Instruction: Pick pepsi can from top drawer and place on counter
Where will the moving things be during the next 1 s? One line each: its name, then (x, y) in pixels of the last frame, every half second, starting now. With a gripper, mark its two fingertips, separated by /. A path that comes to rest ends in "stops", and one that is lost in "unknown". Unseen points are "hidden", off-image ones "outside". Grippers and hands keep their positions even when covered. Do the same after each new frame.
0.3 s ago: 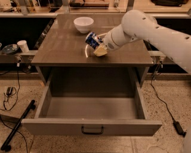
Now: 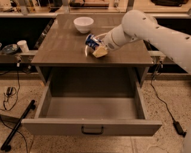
robot gripper: (93, 53)/(100, 41) (92, 59)/(104, 37) (92, 55)/(106, 32)

